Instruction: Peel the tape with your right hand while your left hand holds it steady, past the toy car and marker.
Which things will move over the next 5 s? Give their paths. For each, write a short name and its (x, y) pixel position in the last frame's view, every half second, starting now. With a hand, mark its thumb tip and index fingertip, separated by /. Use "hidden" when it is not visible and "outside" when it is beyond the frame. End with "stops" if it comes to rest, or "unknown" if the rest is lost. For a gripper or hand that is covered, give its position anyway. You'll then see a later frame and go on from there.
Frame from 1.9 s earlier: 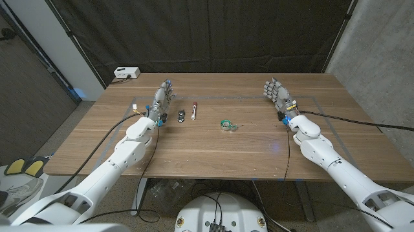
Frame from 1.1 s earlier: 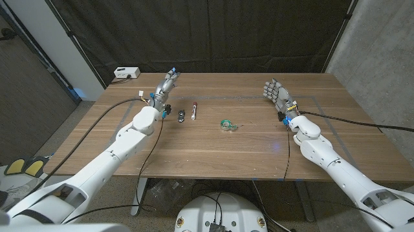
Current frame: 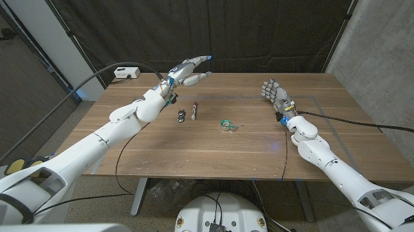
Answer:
left robot hand: (211, 73)/(210, 57) (220, 81)/(223, 65) (225, 89)/(228, 75) (228, 96)/(232, 84) (224, 104)/(228, 94) (223, 111)/(227, 101) (223, 113)/(226, 103) (223, 116)/(225, 106) (223, 119)/(224, 108) (224, 120)/(224, 110) (224, 121)/(226, 112)

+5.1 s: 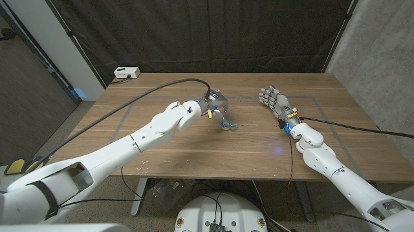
left robot hand: (224, 121)/(226, 113) (225, 123)/(226, 115) (225, 124)/(226, 117) (225, 125)/(226, 118) (225, 126)/(226, 119) (225, 126)/(225, 120) (225, 126)/(225, 120) (224, 127)/(224, 121) (223, 127)/(222, 121) (220, 126)/(220, 122) (219, 127)/(219, 123)

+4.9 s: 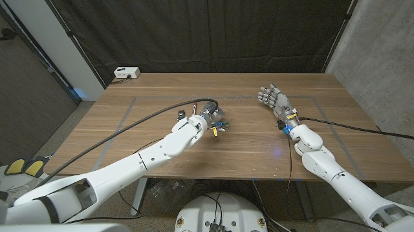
left robot hand: (219, 127)/(219, 123) (219, 128)/(220, 124) (218, 127)/(221, 123) (217, 127)/(221, 121) (217, 125)/(220, 119) (217, 123)/(220, 117) (218, 119)/(218, 112) (220, 108)/(217, 102) (222, 100)/(215, 90) (221, 108)/(218, 98) (219, 118)/(218, 112)

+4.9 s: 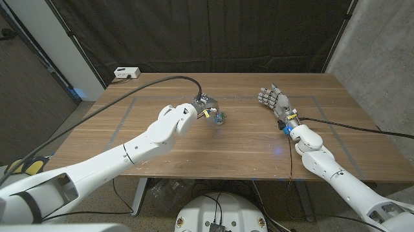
clear green tape roll: (219, 119) (219, 119) (219, 119) (219, 118) (220, 118) (220, 118) (220, 116) (225, 102) (226, 97) (226, 92) (226, 86)
left robot hand: (219, 117)/(218, 111) (218, 120)/(220, 115) (218, 121)/(221, 116) (218, 122)/(221, 117) (217, 124)/(221, 118) (217, 127)/(221, 119) (218, 122)/(221, 117) (225, 108)/(225, 104) (226, 103)/(225, 98) (227, 99)/(226, 92) (228, 92)/(226, 87)

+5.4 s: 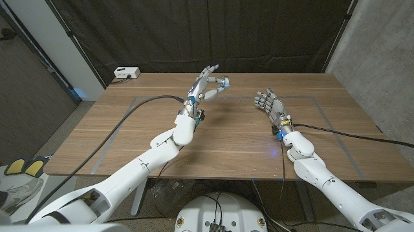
left robot hand: (226, 88)/(224, 82) (227, 82)/(223, 80) (228, 78)/(224, 79) (228, 77)/(226, 79) (230, 77)/(228, 79) stops
right robot hand: (268, 89)/(257, 93) (262, 89)/(254, 93) (256, 88)/(250, 92) (253, 89)/(248, 93) (248, 90)/(243, 97) (246, 88)/(240, 95) (242, 88)/(238, 95) (238, 90)/(235, 97) (234, 91)/(230, 98) (228, 94)/(226, 99) (229, 95)/(227, 98)

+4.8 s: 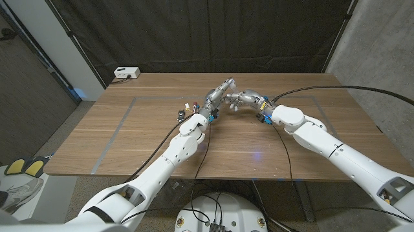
right robot hand: (227, 95)/(224, 98) (231, 95)/(230, 98) (232, 94)/(231, 98) (233, 96)/(232, 99) (235, 97)/(232, 101) (232, 93)/(231, 102) (234, 92)/(234, 100) (234, 91)/(231, 96) (230, 91)/(228, 96) stops

